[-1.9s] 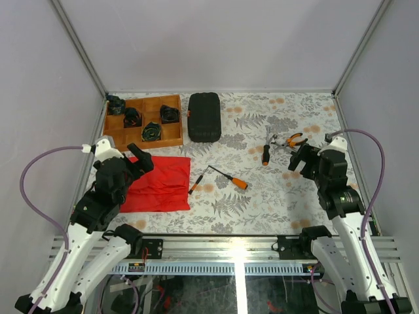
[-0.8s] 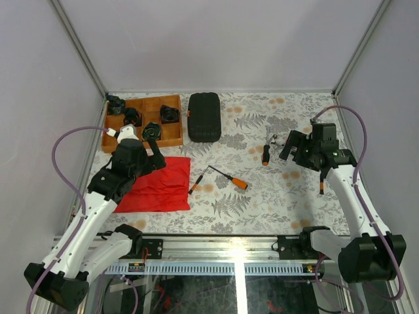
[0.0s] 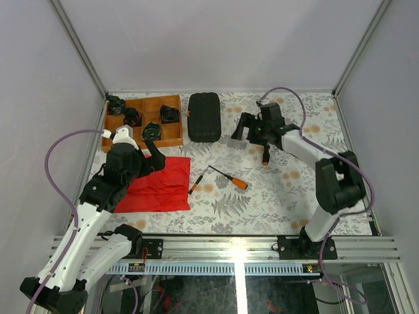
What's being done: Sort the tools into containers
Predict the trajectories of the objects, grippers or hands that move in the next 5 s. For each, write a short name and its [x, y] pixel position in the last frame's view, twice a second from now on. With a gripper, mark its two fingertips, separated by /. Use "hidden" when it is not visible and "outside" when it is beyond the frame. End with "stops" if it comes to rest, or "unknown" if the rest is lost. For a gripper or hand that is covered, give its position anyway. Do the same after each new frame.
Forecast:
black tool case: [204, 117] [204, 117] [203, 117] [204, 119] [212, 127] [223, 138] [231, 147] [233, 153] stops
large orange-handled screwdriver: [230, 177] [230, 177] [230, 177] [230, 177] [230, 177] [229, 178] [227, 181] [223, 185] stops
robot's left gripper: [141, 163]/[164, 156] [143, 164]/[166, 157] [144, 164]/[166, 158] [145, 164]/[168, 158] [142, 164]/[165, 157] [135, 163]/[158, 155] [140, 163]/[163, 156] [156, 160]/[176, 153] [171, 157]/[189, 150] [189, 157]/[207, 151] [195, 154]/[213, 149]
robot's right gripper: [232, 137]/[249, 141] [210, 119]/[225, 122] [209, 119]/[220, 121] [212, 119]/[219, 120] [220, 127]/[226, 128] [235, 142]/[242, 141] [241, 152]/[250, 151] [243, 161]/[257, 159] [242, 150]/[256, 151] [241, 150]/[251, 151] [243, 148]/[250, 149]

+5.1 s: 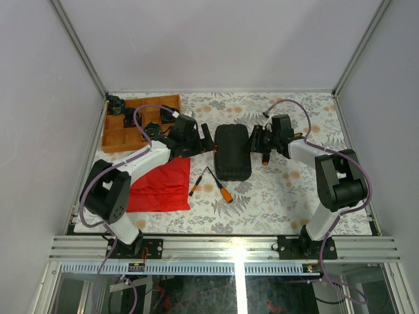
robot's left gripper: [197, 152]/[214, 146] [202, 153]/[215, 149] [203, 153]/[214, 149] [208, 149]/[214, 146] [209, 147]/[209, 147] [199, 148]/[205, 144] [204, 150]/[213, 144] [207, 152]/[213, 147] [211, 150]/[214, 146] [212, 146]/[213, 146] [211, 147]/[211, 147]

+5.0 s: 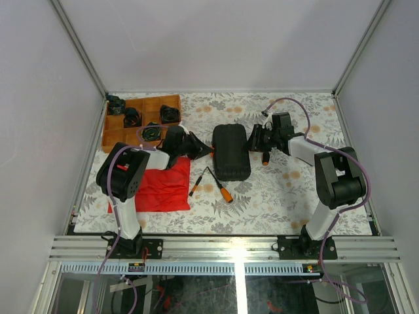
robot's right gripper: [244, 148]/[250, 149] [243, 149]/[250, 150] [246, 145]/[259, 147] [246, 149]/[262, 151] [247, 146]/[263, 148] [246, 145]/[262, 148] [241, 152]/[256, 155] [241, 152]/[251, 154] [241, 152]/[250, 154] [241, 151]/[252, 154] [247, 138]/[263, 139]

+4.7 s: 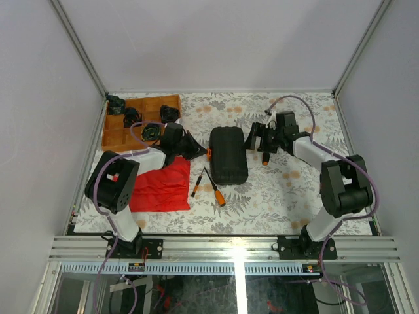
large orange-handled screwdriver: [215, 188] [213, 189] [209, 191] [207, 191] stops
robot's left gripper: [205, 150]/[206, 149] [206, 144]/[207, 144] [215, 137]/[215, 137] [219, 139]/[219, 139] [220, 139]/[220, 139] [220, 139]/[221, 139] [211, 141]/[223, 137] [200, 157]/[211, 153] [206, 161]/[211, 160] [207, 164]/[210, 163] [203, 161]/[206, 160]
robot's right gripper: [243, 147]/[257, 149] [249, 140]/[265, 141] [251, 146]/[268, 148] [234, 158]/[254, 151] [221, 167]/[241, 156] [227, 162]/[239, 156] [231, 161]/[241, 157] [235, 156]/[245, 154] [245, 159]/[256, 158] [254, 163]/[267, 163] [261, 170]/[274, 171]

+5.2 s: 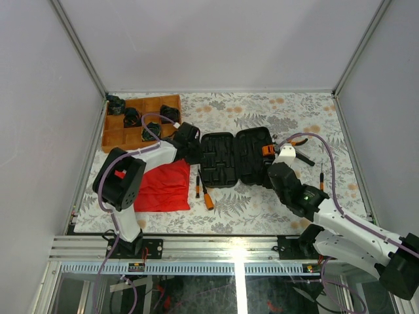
black tool case: [237, 158] [229, 157] [222, 157] [221, 158] stops
large orange-handled screwdriver: [205, 191] [196, 193] [190, 194] stops
small orange and black screwdriver: [198, 183] [192, 184] [187, 185] stops
robot's left gripper: [200, 160]/[203, 159] [193, 160]/[195, 159] [186, 163]/[189, 162] [185, 165]/[188, 163] [185, 165]/[188, 163] [185, 165]/[188, 163] [187, 166]/[189, 165] [185, 166]/[188, 165] [185, 166]/[188, 165] [181, 168]/[187, 165] [179, 168]/[186, 166]
robot's right gripper: [258, 171]/[271, 171] [259, 169]/[273, 169] [249, 160]/[270, 158] [243, 156]/[261, 151] [245, 156]/[261, 151] [251, 153]/[266, 148] [253, 153]/[269, 150] [248, 151]/[266, 149] [256, 150]/[271, 149] [258, 154]/[274, 153] [259, 155]/[275, 155]

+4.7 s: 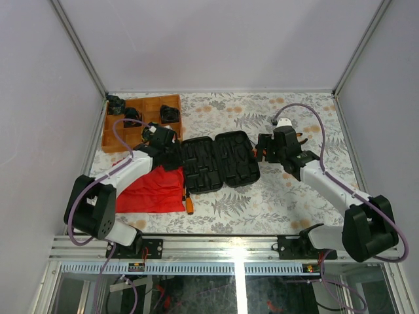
robot's left gripper: [178, 166]/[186, 163] [183, 171]/[187, 170] [189, 168]/[193, 166] [181, 162]/[191, 159] [169, 180]/[174, 177] [148, 177]/[156, 170] [167, 167]/[179, 161] [180, 196]/[192, 191] [185, 199]/[195, 196] [188, 199]/[199, 196] [190, 198]/[200, 195]
robot's right gripper: [258, 153]/[275, 153] [260, 159]/[274, 159] [261, 165]/[274, 165] [261, 163]/[277, 163] [261, 165]/[276, 166] [262, 168]/[277, 168] [262, 167]/[278, 167] [261, 170]/[277, 171] [275, 166]/[292, 169] [287, 153]/[302, 157] [272, 147]/[284, 151]

